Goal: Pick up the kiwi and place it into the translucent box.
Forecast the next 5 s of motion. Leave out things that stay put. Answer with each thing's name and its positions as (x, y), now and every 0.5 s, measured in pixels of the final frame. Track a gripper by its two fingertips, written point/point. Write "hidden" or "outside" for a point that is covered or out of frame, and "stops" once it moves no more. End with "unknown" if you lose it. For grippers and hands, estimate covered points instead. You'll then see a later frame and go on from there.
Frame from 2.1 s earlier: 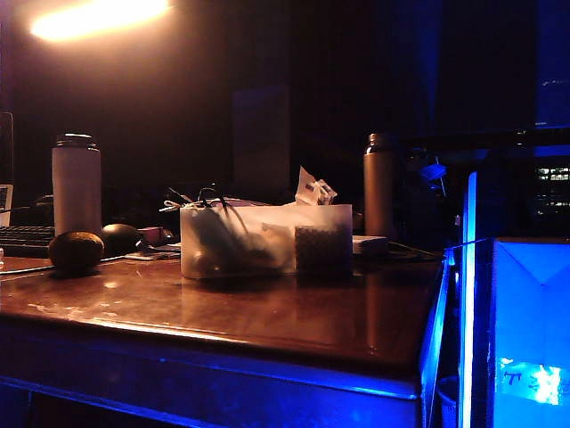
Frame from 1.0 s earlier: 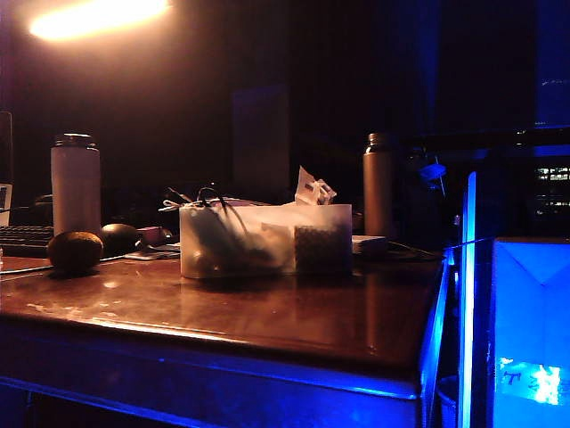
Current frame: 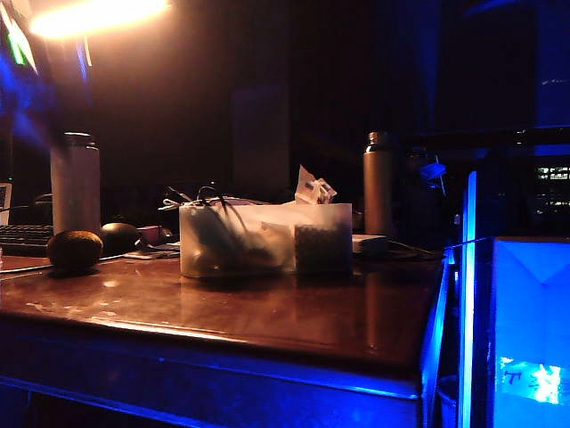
brown kiwi: (76, 251) (76, 251) (76, 251) (76, 251) (75, 251) (74, 242) (111, 175) (190, 127) (240, 150) (246, 171) (245, 202)
robot's left gripper: (62, 159)/(70, 159) (66, 217)/(116, 223) (55, 237)/(106, 251) (59, 257)/(109, 271) (57, 257)/(99, 271) (57, 258)/(94, 270) (98, 193)/(133, 202) (201, 130)/(230, 113) (242, 168)/(272, 149) (241, 175)/(276, 155) (240, 174)/(280, 151)
robot's right gripper: (463, 9)/(463, 9) (416, 38)/(416, 38) (410, 35)/(410, 35) (410, 35)/(410, 35) (410, 35)/(410, 35) (410, 34)/(410, 34) (409, 30)/(409, 30) (413, 47)/(413, 47) (415, 56)/(415, 56) stops

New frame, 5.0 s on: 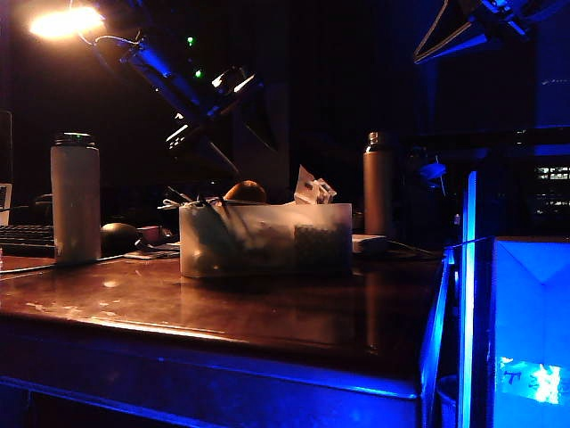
robot's left gripper: (240, 174)/(280, 151) (259, 107)/(259, 107) outside outside outside outside outside outside outside outside outside
robot's right gripper: (415, 56)/(415, 56) (426, 50)/(426, 50) outside outside outside outside outside outside outside outside outside

